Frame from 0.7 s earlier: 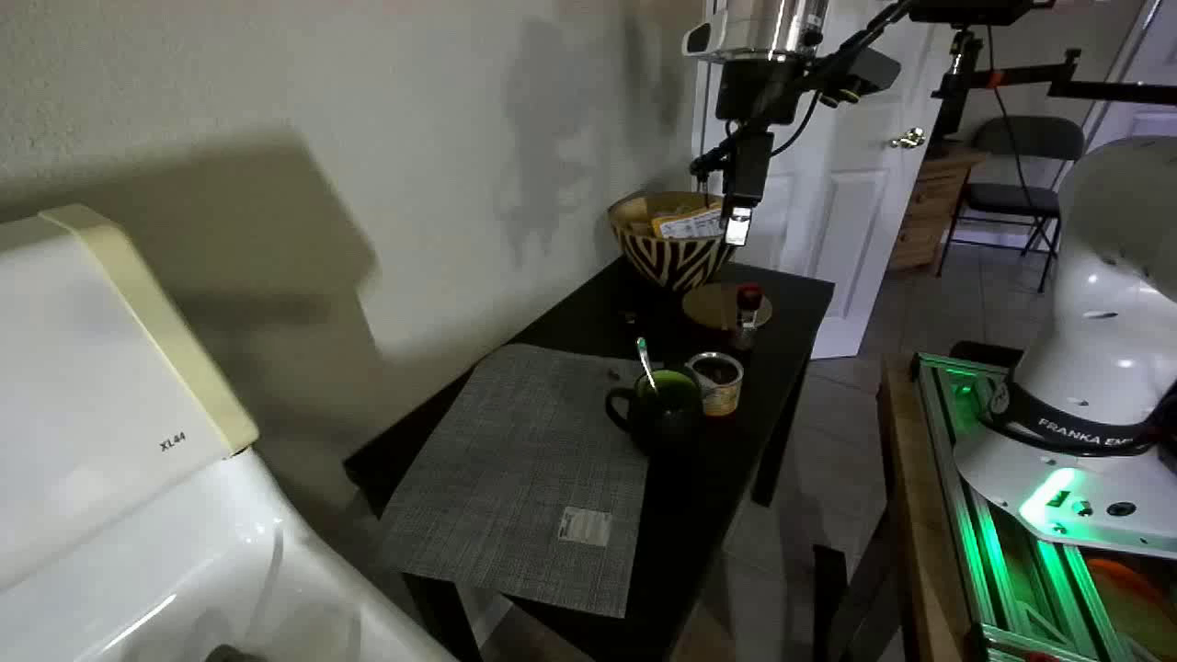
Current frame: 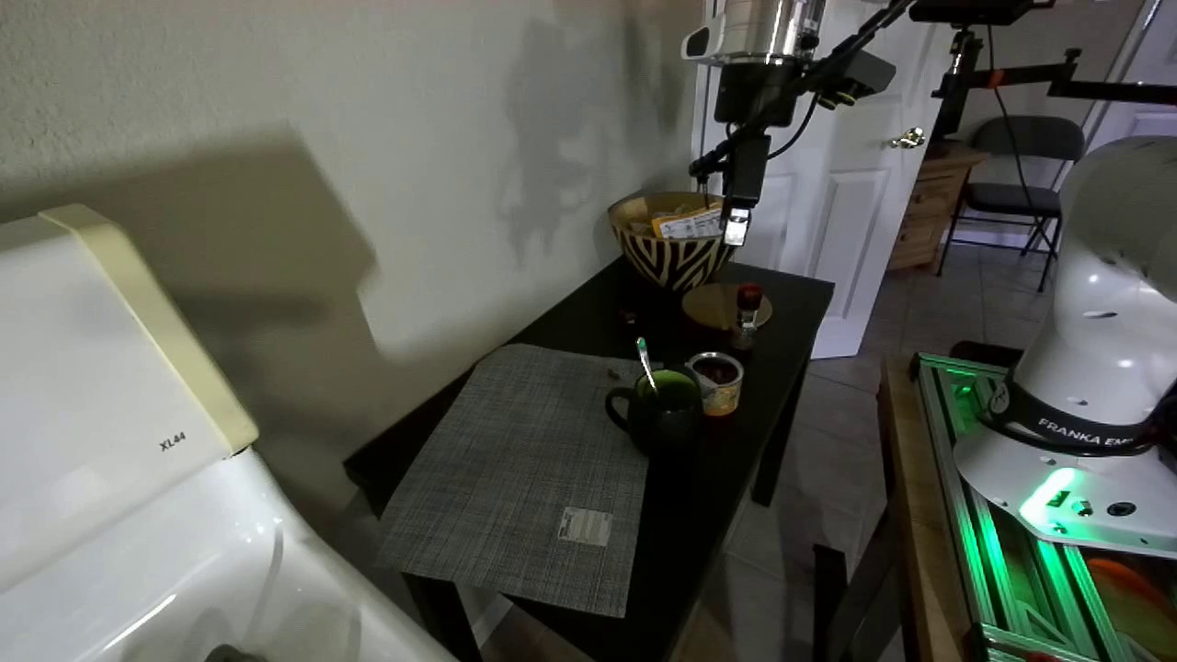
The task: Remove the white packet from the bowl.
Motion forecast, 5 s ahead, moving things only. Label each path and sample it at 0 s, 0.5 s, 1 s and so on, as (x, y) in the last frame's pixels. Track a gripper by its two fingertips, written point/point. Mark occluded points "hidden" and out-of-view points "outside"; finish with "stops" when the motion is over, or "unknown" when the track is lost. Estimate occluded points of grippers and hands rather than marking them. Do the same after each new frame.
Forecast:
white and yellow packet: (684, 237) (684, 237) (684, 237) (684, 239) (684, 244) (684, 243) (682, 239) (672, 220) (599, 164) (568, 154) (551, 214)
gripper: (728, 230)/(733, 246) (707, 193)/(699, 213) (709, 154)/(698, 187) (724, 161)/(719, 201) (710, 185)/(706, 224) (707, 198)/(704, 230) (715, 217)/(713, 226) (699, 200)/(699, 201) (639, 130)/(638, 131) (600, 139)/(600, 139) (586, 198)/(585, 199)

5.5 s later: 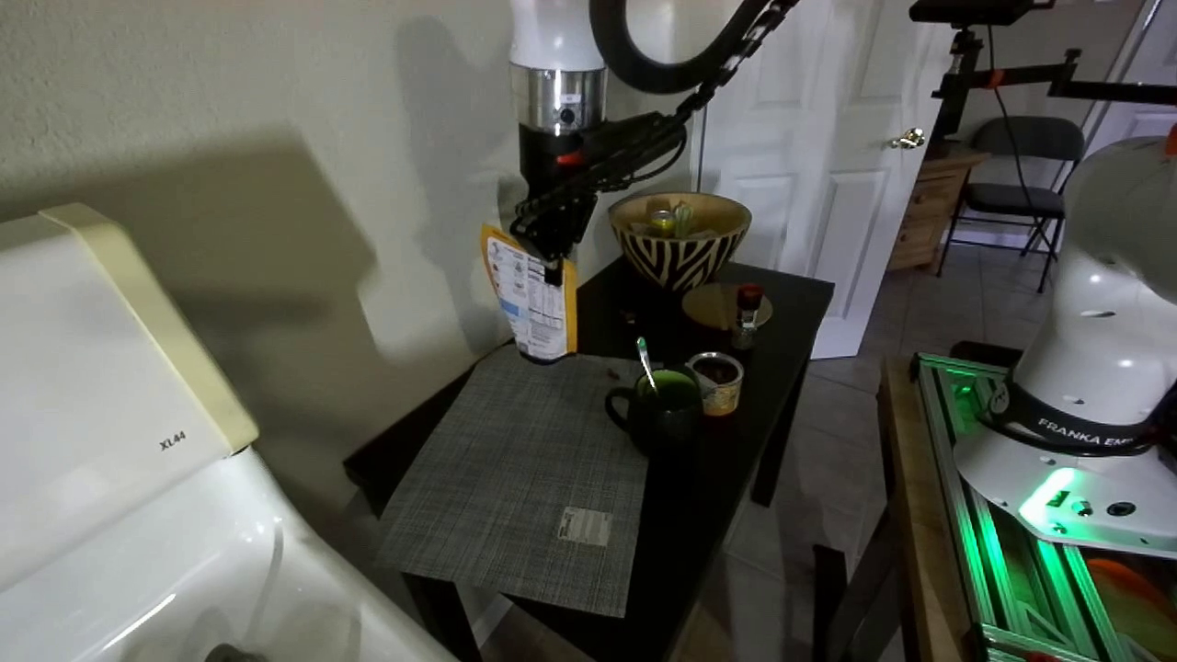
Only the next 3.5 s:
white and yellow packet: (532, 296) (494, 365) (494, 382) (498, 396) stops
gripper: (558, 279)/(556, 280) (511, 341)/(510, 342) (493, 370)/(491, 371) (508, 360)/(497, 364) (540, 268)/(508, 290) (615, 112)/(583, 149) (624, 104)/(591, 141) (624, 104)/(591, 141)

